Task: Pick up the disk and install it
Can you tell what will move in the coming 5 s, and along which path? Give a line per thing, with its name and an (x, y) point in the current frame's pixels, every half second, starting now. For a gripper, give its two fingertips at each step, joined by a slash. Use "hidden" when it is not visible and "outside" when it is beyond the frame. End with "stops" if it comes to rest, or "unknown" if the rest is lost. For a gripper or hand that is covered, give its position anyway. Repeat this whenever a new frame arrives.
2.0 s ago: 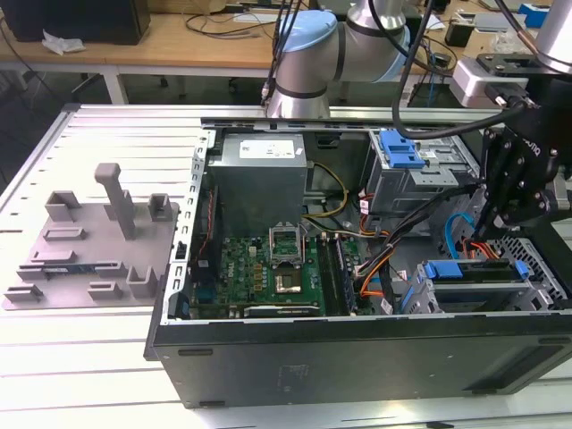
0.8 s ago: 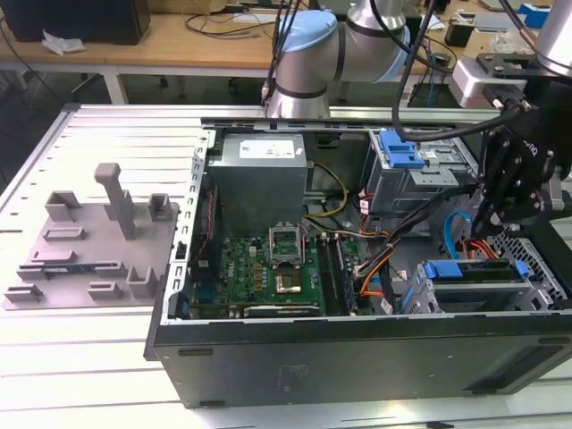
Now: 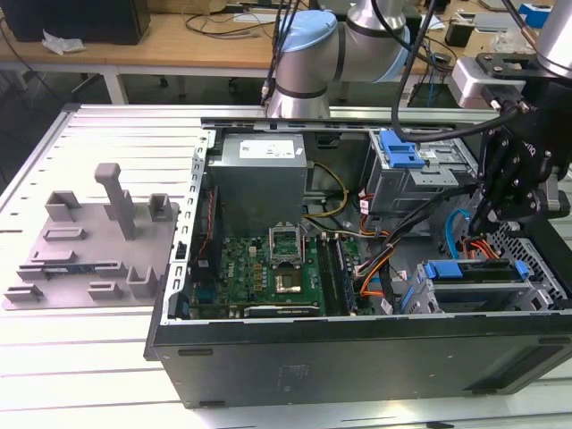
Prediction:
gripper: (487, 219)/(489, 223) (488, 220)/(490, 224) (495, 232)/(497, 236) (498, 236)/(500, 241) stops

